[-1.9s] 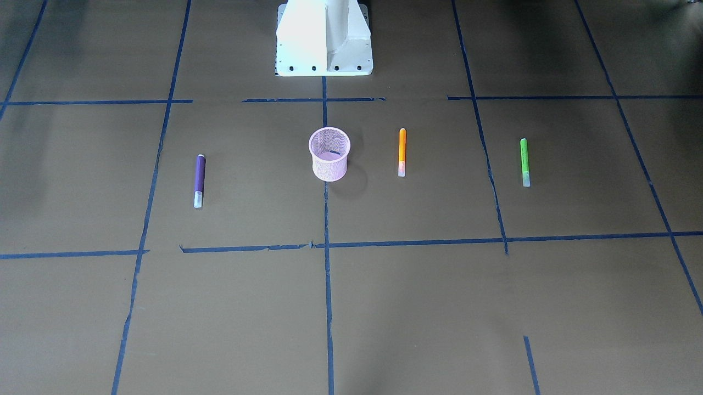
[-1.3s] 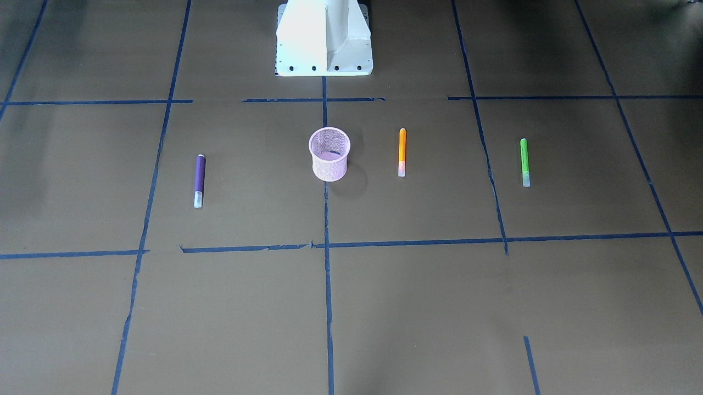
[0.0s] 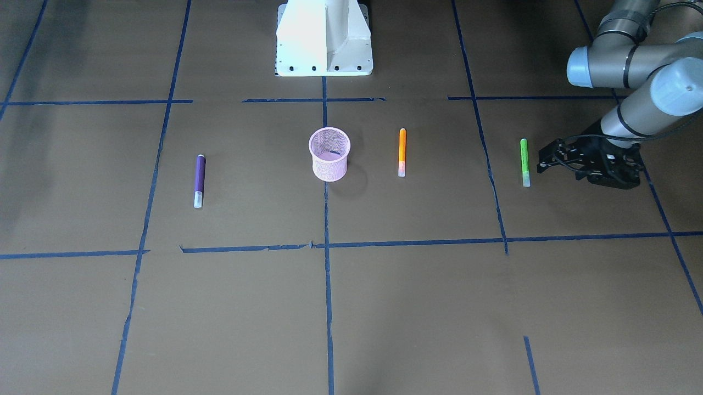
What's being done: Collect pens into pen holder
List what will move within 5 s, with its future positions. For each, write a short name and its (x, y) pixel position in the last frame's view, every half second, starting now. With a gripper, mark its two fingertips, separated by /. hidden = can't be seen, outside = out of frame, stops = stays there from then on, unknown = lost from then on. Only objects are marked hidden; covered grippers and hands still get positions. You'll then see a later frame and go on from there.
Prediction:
green pen: (525, 162) (525, 162) (525, 162) (522, 163) (513, 166) (504, 168) (460, 163) (392, 154) (340, 148) (335, 151) (330, 153)
robot's left gripper: (573, 176)/(538, 170) (545, 168)/(511, 161) (538, 162)/(507, 157) (527, 162)/(506, 159) (524, 164)/(517, 163) (518, 167)/(511, 166) (463, 170)/(455, 168) (384, 159)/(376, 157) (340, 151)/(332, 149) (336, 150)/(328, 148) (344, 151)/(325, 147)

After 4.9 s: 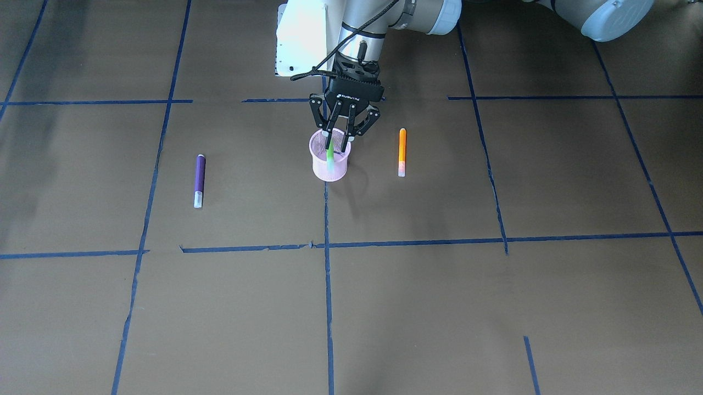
robot's left gripper: (339, 151)/(328, 148) (353, 151)/(322, 144) (418, 176)/(388, 170) (478, 184)/(449, 178) (487, 184)/(458, 179) (488, 183)/(459, 178) (489, 182)/(459, 177) (490, 182)/(461, 176) (493, 179)/(463, 174) stops

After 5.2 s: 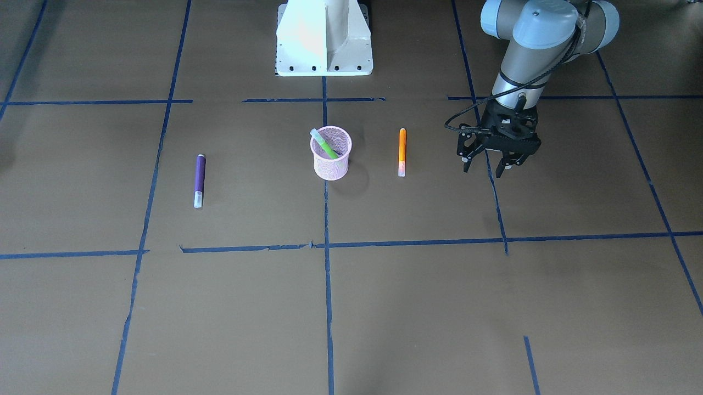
yellow pen: hidden hidden hidden (275, 148) (296, 142) (318, 135) (329, 146) (331, 155) stops
robot's left gripper: (495, 176)/(466, 170) (495, 175)/(465, 170) (495, 175)/(465, 170) (494, 175)/(464, 170) (493, 175)/(462, 169) (493, 175)/(461, 170) (492, 176)/(460, 170) (483, 173)/(452, 168) (445, 157)/(416, 154) (424, 149)/(398, 147) (418, 146)/(394, 145)
robot's right gripper: outside outside (122, 185)/(114, 187) (282, 149)/(275, 153) (327, 123)/(319, 126) (330, 131)/(323, 134) (341, 138)/(327, 142) (362, 116)/(322, 132) (343, 125)/(303, 142) (288, 150)/(249, 162) (273, 152)/(236, 164)

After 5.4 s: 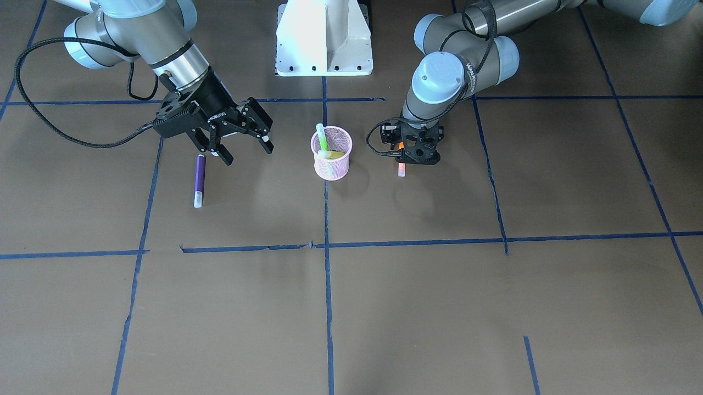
orange pen: (402, 153) (402, 153) (402, 153) (402, 153) (402, 153) (398, 154) (379, 148) (357, 140) (348, 144) (342, 148) (338, 152)
robot's left gripper: (414, 148)/(392, 146) (415, 151)/(393, 150) (411, 151)/(395, 150) (409, 150)/(394, 149) (406, 150)/(396, 149) (402, 150)/(395, 149) (388, 149)/(381, 148) (351, 136)/(343, 135) (346, 144)/(338, 142) (350, 151)/(342, 150) (360, 143)/(324, 137)
robot's right gripper: (272, 152)/(234, 164) (270, 152)/(233, 163) (271, 151)/(233, 163) (271, 151)/(233, 163) (270, 152)/(233, 163) (268, 152)/(230, 164) (240, 152)/(203, 163) (231, 152)/(194, 163) (228, 155)/(190, 165) (227, 156)/(190, 166) (224, 160)/(187, 169)

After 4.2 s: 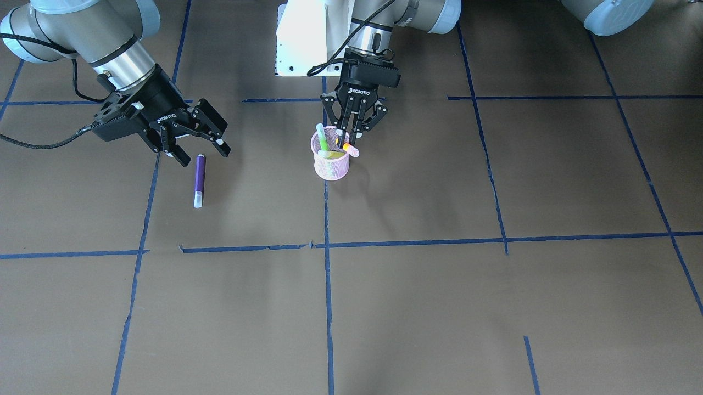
purple pen: (199, 181) (199, 181) (199, 181) (199, 181) (199, 181) (199, 181) (199, 182) (200, 182) (222, 177) (274, 163) (314, 145)
robot's left gripper: (348, 149)/(340, 148) (354, 150)/(335, 147) (359, 137)/(321, 129) (387, 147)/(349, 139) (399, 153)/(362, 147) (400, 154)/(363, 148) (401, 154)/(363, 148) (401, 154)/(363, 149) (400, 155)/(363, 149) (407, 158)/(371, 153) (422, 166)/(387, 161)
robot's right gripper: (227, 155)/(190, 165) (226, 156)/(189, 166) (216, 176)/(178, 182) (195, 208)/(157, 211) (208, 193)/(172, 192) (214, 187)/(187, 185) (213, 186)/(194, 185) (207, 186)/(200, 186) (218, 180)/(211, 180) (282, 167)/(274, 168) (325, 150)/(317, 151)

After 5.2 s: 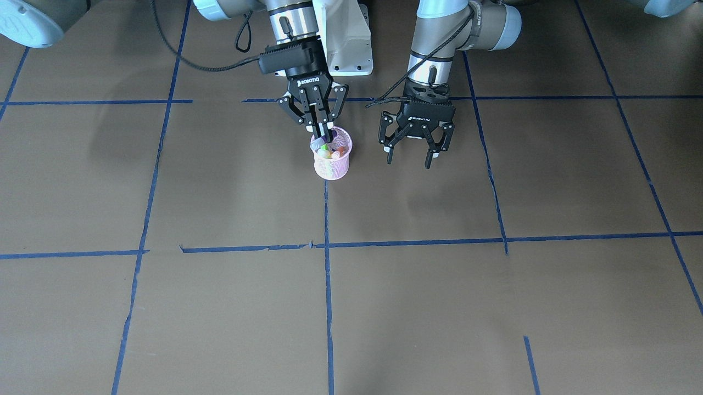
purple pen: (324, 138) (329, 136) (335, 134) (337, 138) (338, 143) stops
robot's left gripper: (425, 167)/(389, 163) (425, 168)/(390, 163) (425, 168)/(390, 163) (439, 174)/(405, 170) (505, 181)/(470, 176) (586, 176)/(548, 167) (678, 146)/(635, 135) outside/(685, 112) outside outside/(702, 98) outside/(702, 91)
robot's right gripper: (332, 142)/(324, 143) (333, 133)/(326, 134) (337, 138)/(318, 141) (341, 113)/(299, 123) (258, 143)/(214, 152) (126, 168)/(79, 178) outside outside outside outside outside

